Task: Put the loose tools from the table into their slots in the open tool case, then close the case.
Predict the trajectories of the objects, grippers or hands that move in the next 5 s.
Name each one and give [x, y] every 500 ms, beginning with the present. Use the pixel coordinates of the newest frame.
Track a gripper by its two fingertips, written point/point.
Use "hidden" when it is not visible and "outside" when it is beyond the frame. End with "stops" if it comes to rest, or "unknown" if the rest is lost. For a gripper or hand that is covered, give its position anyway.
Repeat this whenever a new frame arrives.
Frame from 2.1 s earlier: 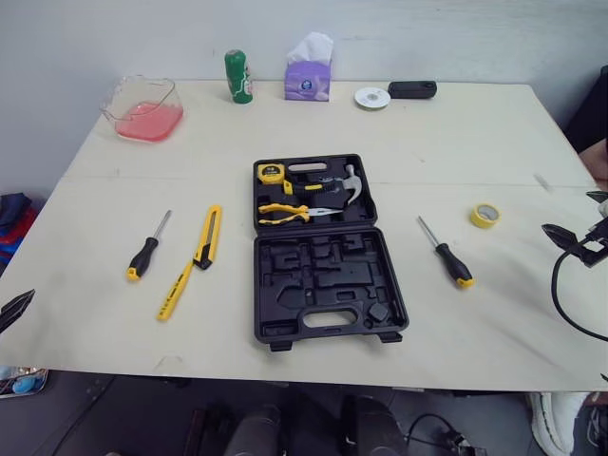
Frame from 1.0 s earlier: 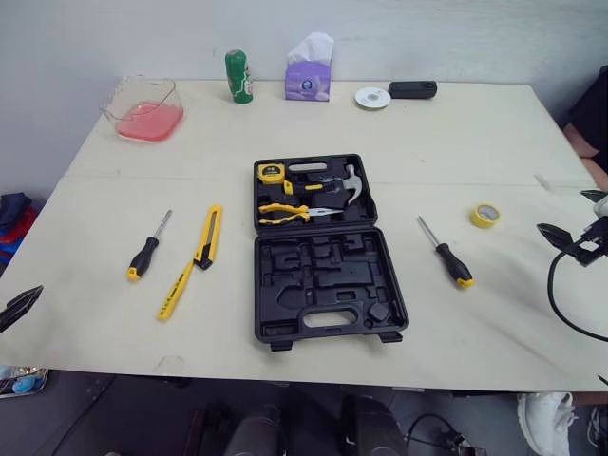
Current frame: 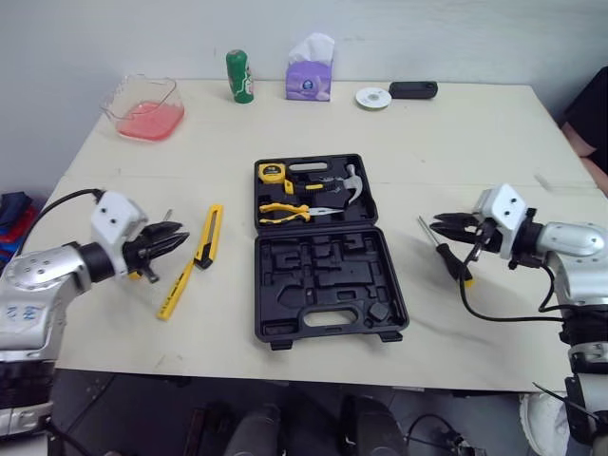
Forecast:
black tool case: [323, 253] [323, 253] [326, 252] [331, 262] [337, 271] [341, 278] [342, 281] [340, 281] [338, 280] [333, 281] [329, 280]
black and yellow screwdriver: [147, 250] [147, 250] [150, 247] [156, 243] [162, 240] [165, 237] [164, 237] [162, 240] [158, 243] [154, 245] [149, 248]
black and yellow screwdriver: [449, 257] [449, 257] [452, 258] [458, 261] [463, 264] [466, 266] [466, 265] [463, 264] [460, 262] [455, 261] [450, 259]
yellow voltage tester pen: [175, 292] [175, 292] [178, 290] [184, 287] [189, 285] [193, 283] [192, 283] [189, 284] [186, 286] [181, 288] [176, 290]
left gripper: [183, 224]/[190, 233] [244, 225]/[244, 229] [257, 236]/[257, 239] [265, 239]/[265, 243] [273, 242]/[273, 247] [277, 246]/[276, 251] [274, 249]/[273, 254] [166, 249]/[175, 254] [32, 247]/[52, 253] [0, 258]/[12, 268] [25, 239]/[70, 247]
right gripper: [433, 217]/[429, 225] [395, 221]/[394, 226] [382, 223]/[382, 228] [390, 236]/[389, 240] [397, 248]/[397, 253] [403, 256]/[402, 261] [407, 258]/[406, 262] [488, 263]/[472, 273] [588, 270]/[555, 287] [606, 261]/[586, 280] [560, 218]/[519, 244]

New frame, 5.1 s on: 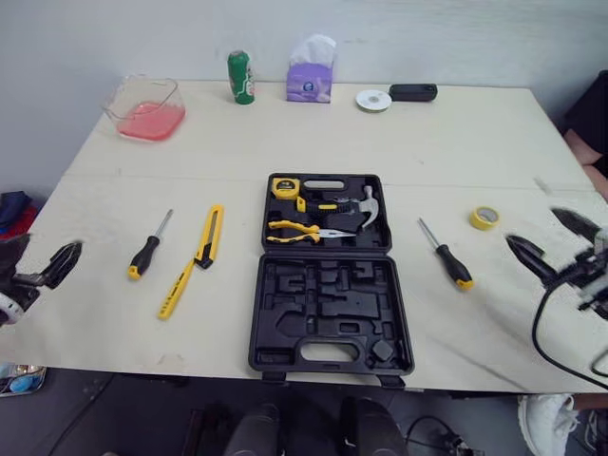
black and yellow screwdriver: [148, 249] [150, 247] [147, 248] [147, 248] [154, 212] [237, 198] [300, 227] [319, 263] [313, 263] stops
left gripper: [30, 235]/[82, 242] [80, 242]/[127, 247] [111, 255]/[158, 264] [130, 257]/[163, 265] [143, 226]/[158, 234] [215, 209]/[222, 225] [273, 229]/[276, 246] [296, 256]/[297, 270] [294, 256]/[295, 271] [296, 256]/[297, 271] [310, 253]/[309, 276]
right gripper: [550, 209]/[505, 237] [441, 196]/[416, 248] [387, 209]/[374, 268] [383, 207]/[369, 265] [387, 210]/[374, 269] [417, 213]/[400, 268] [444, 228]/[425, 279] [460, 249]/[442, 296] [458, 247]/[441, 294] [456, 249]/[438, 297] [451, 249]/[433, 296]

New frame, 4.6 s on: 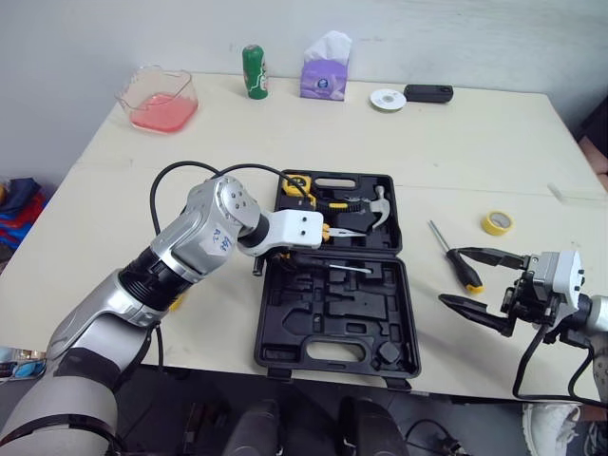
black and yellow screwdriver: [316, 264] [314, 266] [314, 266] [314, 267] [314, 268] [314, 269] [313, 270] [313, 269] [311, 269] [304, 268] [302, 269]
black and yellow screwdriver: [460, 262] [460, 262] [460, 262] [460, 262] [459, 263] [457, 264] [456, 265] [459, 265] [457, 263] [449, 259] [446, 258]
left gripper: [296, 256]/[297, 271] [313, 253]/[312, 277] [318, 255]/[316, 272] [322, 258]/[321, 267] [325, 260]/[324, 265] [326, 263]/[325, 267] [328, 264]/[327, 269] [230, 241]/[244, 265] [104, 244]/[136, 271] [9, 278]/[57, 289] [67, 256]/[109, 280]
right gripper: [456, 250]/[438, 297] [449, 249]/[431, 295] [447, 245]/[429, 292] [445, 242]/[426, 289] [443, 239]/[424, 286] [440, 237]/[421, 284] [437, 236]/[419, 284] [497, 238]/[466, 280] [564, 258]/[537, 291] [606, 294]/[602, 315] [596, 281]/[571, 295]

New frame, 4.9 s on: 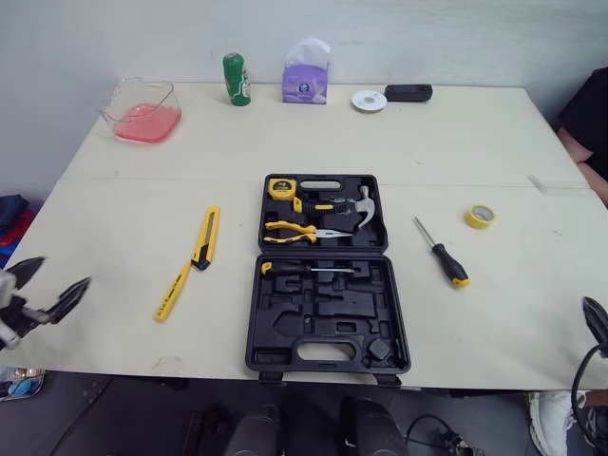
black and yellow screwdriver: [446, 257] [449, 259] [452, 261] [452, 246] [451, 226] [401, 241] [365, 269] [357, 281] [353, 282] [349, 283] [346, 284]
left gripper: [46, 257]/[91, 277] [152, 252]/[181, 289] [259, 246]/[270, 300] [279, 240]/[287, 299] [277, 234]/[286, 295] [260, 241]/[269, 301] [238, 255]/[247, 309] [234, 261]/[243, 313] stops
right gripper: [606, 283]/[583, 297] [550, 272]/[522, 288] [491, 261]/[460, 278] [475, 248]/[449, 264] [469, 234]/[451, 249] [420, 241]/[413, 259] [382, 263]/[381, 280] [371, 272]/[370, 290] [369, 269]/[369, 294] [367, 265]/[367, 298] [361, 253]/[361, 295]

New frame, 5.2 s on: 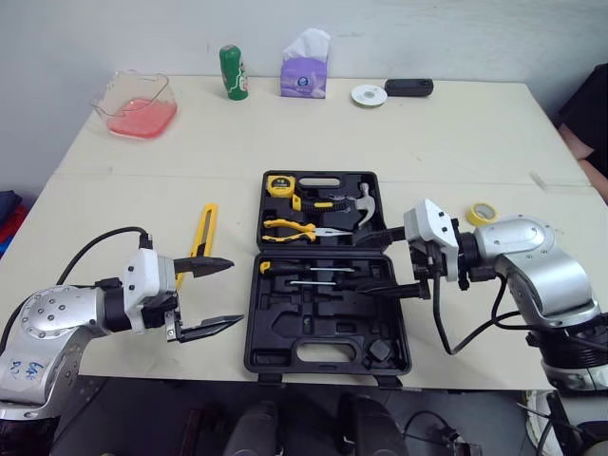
left gripper: [235, 263]/[244, 315] [237, 261]/[246, 313] [236, 261]/[246, 313] [234, 267]/[243, 317] [231, 258]/[243, 309] [136, 256]/[167, 290] [76, 259]/[121, 281] [40, 266]/[94, 278] [102, 261]/[148, 275] [144, 293]/[186, 302] [156, 295]/[197, 302]
right gripper: [355, 243]/[355, 290] [335, 276]/[335, 283] [329, 278]/[329, 285] [324, 279]/[324, 286] [329, 278]/[328, 286] [451, 249]/[430, 278] [516, 242]/[483, 274] [544, 249]/[502, 270] [482, 216]/[452, 253] [406, 227]/[394, 281] [387, 232]/[380, 291]

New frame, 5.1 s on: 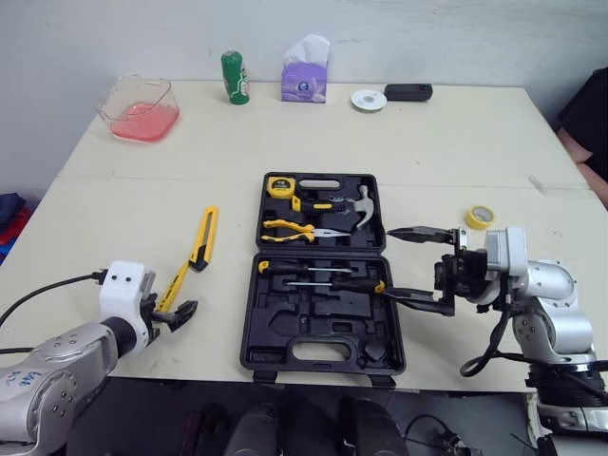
yellow voltage tester pen: [170, 294] [169, 290] [177, 257] [262, 271] [297, 286] [300, 295] stops
left gripper: [157, 294]/[198, 301] [160, 299]/[173, 303] [165, 269]/[178, 276] [244, 267]/[246, 284] [276, 277]/[275, 292] [284, 287]/[284, 300] [284, 286]/[285, 300] [290, 282]/[290, 300] [316, 252]/[310, 287] [301, 284]/[301, 290] [297, 290]/[296, 295]
right gripper: [386, 233]/[380, 292] [387, 234]/[379, 292] [404, 236]/[395, 292] [422, 241]/[410, 295] [430, 250]/[417, 305] [428, 259]/[416, 314] [426, 256]/[413, 311] [424, 252]/[411, 308] [427, 251]/[414, 305] [429, 258]/[417, 313] [428, 260]/[417, 316]

